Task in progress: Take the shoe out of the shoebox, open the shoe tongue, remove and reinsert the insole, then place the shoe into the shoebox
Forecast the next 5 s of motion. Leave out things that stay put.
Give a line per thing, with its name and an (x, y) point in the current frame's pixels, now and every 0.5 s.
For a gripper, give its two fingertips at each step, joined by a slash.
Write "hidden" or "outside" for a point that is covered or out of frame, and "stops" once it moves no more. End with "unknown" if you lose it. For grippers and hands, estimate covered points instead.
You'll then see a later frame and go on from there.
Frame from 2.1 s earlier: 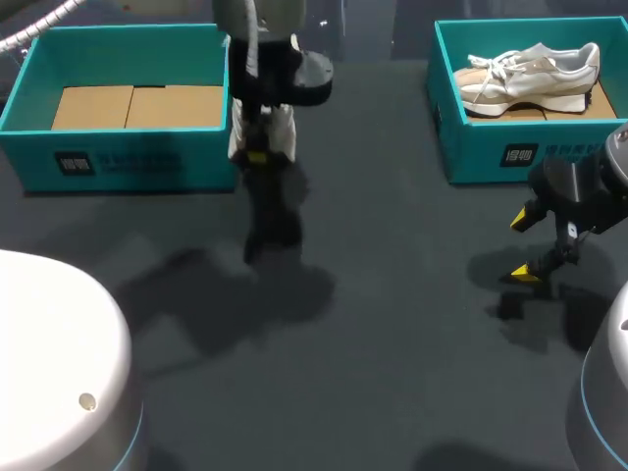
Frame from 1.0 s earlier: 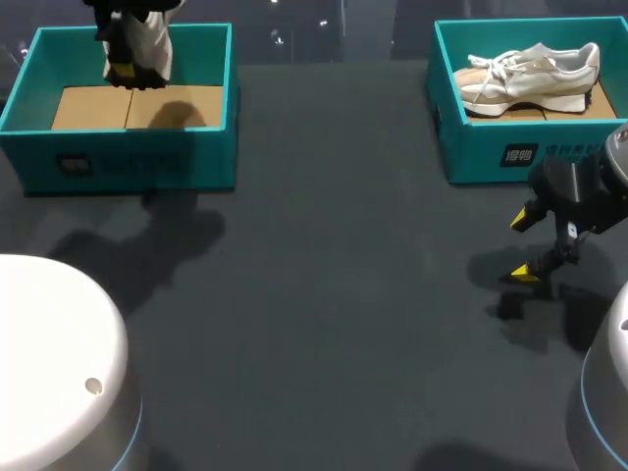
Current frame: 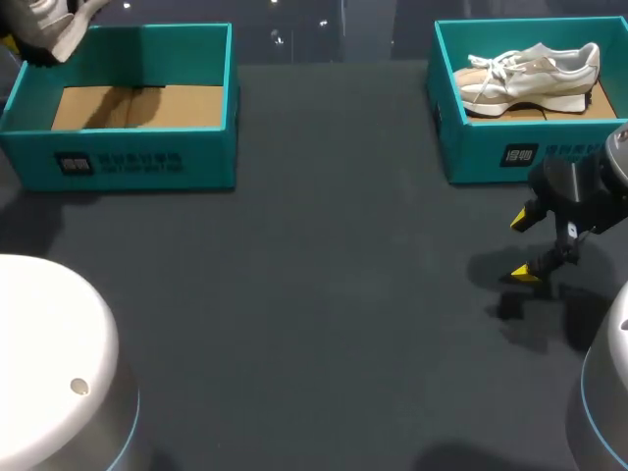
white sneaker with black logo: (61, 12) (76, 18) (90, 25) (105, 44) (106, 71) (114, 88) (125, 100) (132, 114) (135, 126) stops
robot's left gripper: (21, 46)/(15, 50) (12, 49)/(4, 53) (10, 46)/outside (11, 46)/(1, 44) (18, 75)/(9, 74) (29, 88)/(20, 86) (40, 102)/(32, 101) (50, 119)/(42, 117) (59, 131)/(51, 130) (64, 140)/(50, 137) (83, 123)/(37, 120)

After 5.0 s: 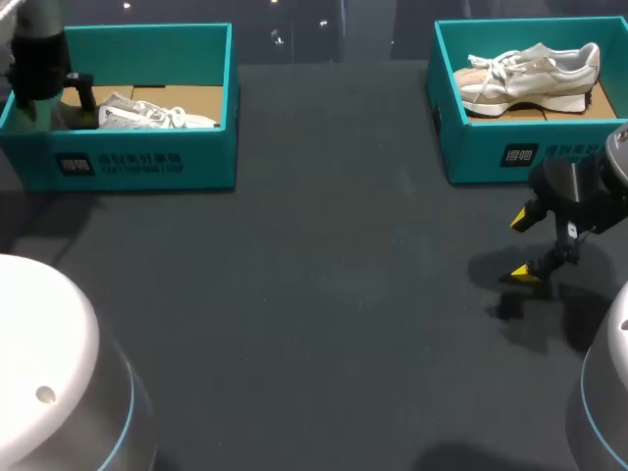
robot's left gripper: (83, 123)/(37, 120) (66, 76)/(13, 74) (30, 40)/outside stops
robot's right gripper: (516, 277)/(515, 234) (516, 277)/(515, 234) (516, 277)/(515, 234) (515, 245)/(525, 207) (516, 174)/(547, 146) (526, 157)/(563, 133) (554, 82)/(601, 70) (562, 46)/(609, 37) (561, 40)/(608, 34) (568, 45)/(614, 40) (570, 55)/(615, 49)

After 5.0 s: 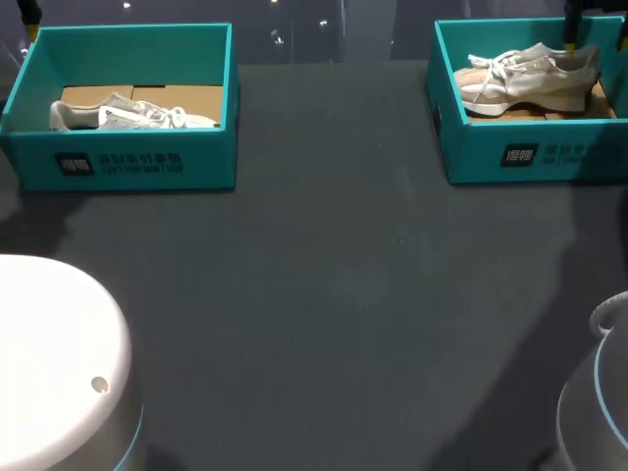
beige and white sneaker: (528, 81) (528, 81) (528, 81) (528, 81) (528, 81) (528, 81) (525, 77) (530, 58) (537, 50) (540, 44) (541, 38)
robot's right gripper: (570, 55)/(615, 49) (570, 66)/(610, 60) (572, 79)/(612, 74) (569, 84)/(604, 80) (572, 85)/(598, 83) (576, 83)/(596, 82) (584, 77)/(593, 77) (597, 61)/(606, 61) (606, 48)/(614, 47) (609, 40)/(618, 39) (612, 35)/(621, 34)

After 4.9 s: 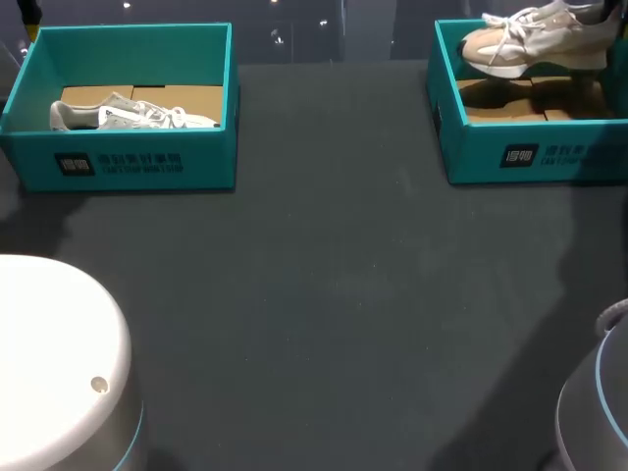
beige and white sneaker: (540, 40) (544, 30) (551, 22) (552, 9) (542, 20) (487, 58) (431, 132) (421, 151) (399, 206) (377, 262) (367, 292)
robot's right gripper: (610, 37)/(619, 36) (618, 25)/(626, 24) (626, 18)/outside outside (626, 8)/outside (578, 52)/(590, 50) (532, 125)/(544, 123) (523, 139)/(535, 138) (497, 200)/(509, 199) (470, 250)/(482, 249) (460, 280)/(471, 280)

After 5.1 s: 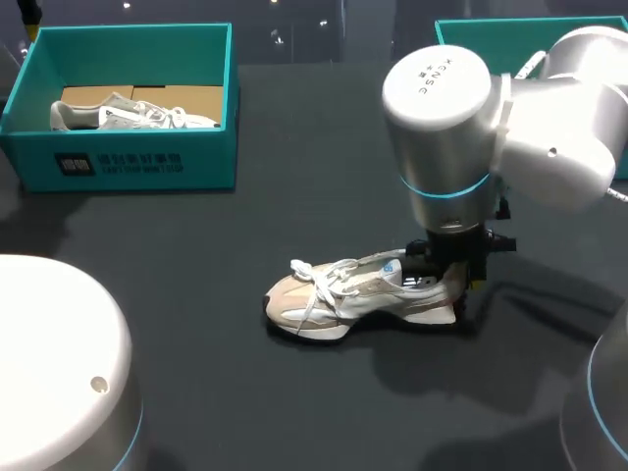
beige and white sneaker: (365, 296) (356, 304) stops
robot's right gripper: (459, 284)/(470, 284) (446, 294)/(457, 293) (443, 301)/(453, 301) (443, 304)/(455, 304) (419, 291)/(471, 289) (437, 263)/(489, 251) (473, 269)/(504, 248) (506, 280)/(507, 253) (510, 289)/(510, 256) (521, 308)/(519, 264) (526, 319)/(527, 273)

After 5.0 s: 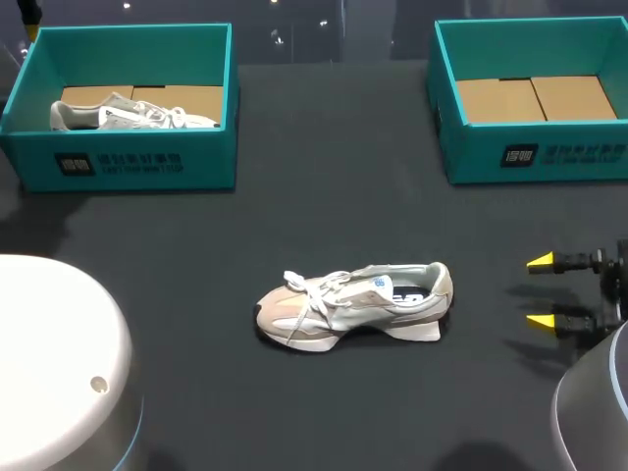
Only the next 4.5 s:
robot's right gripper: (526, 319)/(527, 273) (525, 318)/(524, 274) (508, 324)/(507, 281) (477, 325)/(476, 283) (456, 329)/(457, 286) (439, 328)/(440, 284) (425, 328)/(426, 284) (415, 330)/(416, 286) (411, 327)/(411, 288) (411, 328)/(410, 288)

